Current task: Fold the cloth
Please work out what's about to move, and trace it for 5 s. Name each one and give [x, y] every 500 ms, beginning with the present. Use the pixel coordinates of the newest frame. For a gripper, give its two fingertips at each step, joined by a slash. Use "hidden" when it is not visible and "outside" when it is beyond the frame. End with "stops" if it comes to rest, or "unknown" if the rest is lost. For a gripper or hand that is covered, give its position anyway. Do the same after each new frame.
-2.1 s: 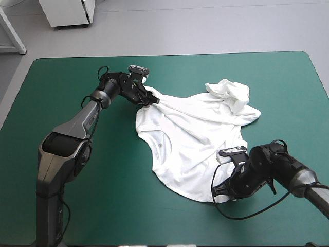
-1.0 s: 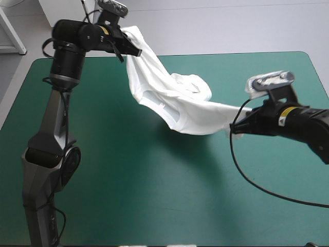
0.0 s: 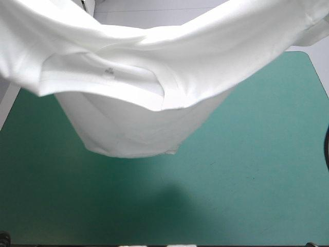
white T-shirt: [152, 69] [161, 95] [171, 120] [175, 130] stops
left gripper: outside outside [152, 91]/[150, 89] [153, 88]/[149, 82] [152, 81]/[146, 71] [138, 59]/[133, 47] [122, 69]/[118, 56] [109, 103]/[106, 90] [113, 121]/[111, 109] [119, 128]/[119, 117] [122, 133]/[122, 123]
right gripper: outside outside [229, 81]/[229, 79] [228, 84]/[228, 77] [230, 76]/[231, 65] [236, 59]/[236, 45] [245, 68]/[245, 51] [256, 91]/[255, 73] [256, 103]/[255, 82] stops

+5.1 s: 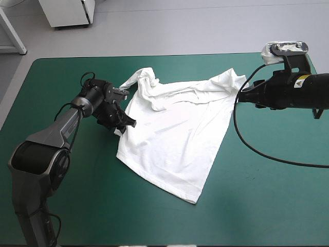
white T-shirt: [175, 129] [175, 129] [175, 129] [175, 129] [175, 129] [168, 114] [157, 93] [157, 95] [157, 96] [163, 89] [175, 70]
left gripper: [122, 134]/[122, 124] [123, 133]/[122, 131] [123, 133]/[122, 131] [123, 133]/[122, 131] [123, 133]/[122, 131] [114, 105]/[114, 102] [101, 61]/[100, 58] [96, 39]/[95, 37] [92, 18]/[91, 16] [88, 3]/[87, 0] outside
right gripper: [255, 105]/[255, 84] [226, 130]/[221, 112] [201, 194]/[193, 181] [196, 200]/[189, 187] [192, 200]/[188, 195] [198, 159]/[197, 157] [212, 96]/[211, 93] [230, 64]/[228, 61] [247, 31]/[245, 29] [260, 8]/[258, 5] outside

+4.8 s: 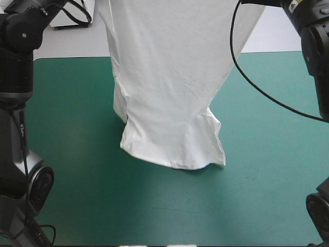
white T-shirt: [175, 72] [175, 69] [170, 100] stops
left gripper: outside [127, 13]/[126, 10] [145, 68]/[144, 65] [144, 74]/[143, 68] [142, 78]/[141, 66] [130, 43]/[126, 29] [105, 65]/[98, 48] [117, 106]/[115, 93] [124, 112]/[124, 101] [125, 115]/[125, 106] [125, 116]/[125, 109]
right gripper: outside [242, 32]/[242, 29] [217, 80]/[217, 78] [216, 79]/[217, 73] [214, 77]/[216, 65] [217, 61]/[217, 45] [225, 104]/[222, 86] [226, 114]/[223, 98] [227, 114]/[225, 98] [227, 114]/[225, 98] [224, 113]/[222, 97]

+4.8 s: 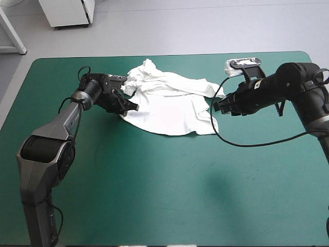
white T-shirt: [170, 100] [170, 100] [170, 100] [170, 100] [170, 100] [161, 88] [158, 70] [143, 90] [147, 110] [159, 114] [158, 122]
left gripper: [125, 116]/[125, 108] [125, 116]/[125, 111] [126, 116]/[126, 113] [128, 116]/[127, 114] [130, 116]/[129, 114] [124, 74]/[123, 72] [98, 26]/[96, 23] outside outside outside [150, 35]/[148, 32]
right gripper: [227, 114]/[225, 98] [220, 111]/[218, 95] [214, 119]/[211, 106] [209, 133]/[205, 123] [210, 130]/[209, 128] [208, 96]/[208, 94] [251, 33]/[250, 31] outside outside outside [215, 62]/[215, 59]

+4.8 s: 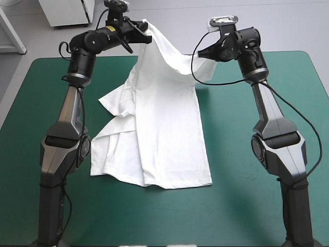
left gripper: [147, 27]/[146, 24] [155, 49]/[151, 44] [163, 71]/[157, 62] [147, 54]/[141, 42] [101, 19]/[95, 6] [79, 68]/[60, 56] [89, 147]/[83, 133] [99, 160]/[98, 147] [102, 169]/[101, 158] [102, 172]/[101, 167] [102, 173]/[101, 170]
right gripper: [216, 58]/[216, 56] [213, 69]/[213, 64] [209, 78]/[210, 70] [212, 55]/[212, 41] [219, 42]/[219, 21] [215, 103]/[210, 80] [220, 125]/[213, 103] [223, 126]/[216, 104] [223, 125]/[216, 104] [224, 125]/[217, 103] [218, 139]/[211, 120]

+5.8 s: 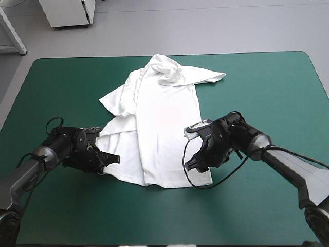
white T-shirt: [157, 126] [157, 126] [157, 126] [158, 122] [169, 89] [175, 89] [147, 103] [160, 63] [164, 60] [158, 84] [157, 89]
left gripper: [102, 173]/[101, 170] [102, 173]/[101, 170] [102, 172]/[101, 169] [105, 139]/[105, 137] [102, 89]/[102, 86] outside outside outside outside [109, 74]/[108, 72] [106, 96]/[106, 94]
right gripper: [202, 172]/[197, 157] [203, 184]/[198, 172] [200, 180]/[199, 178] [200, 163]/[199, 161] [217, 86]/[215, 83] outside outside outside [231, 36]/[231, 33] [217, 93]/[216, 91] [220, 112]/[220, 110]

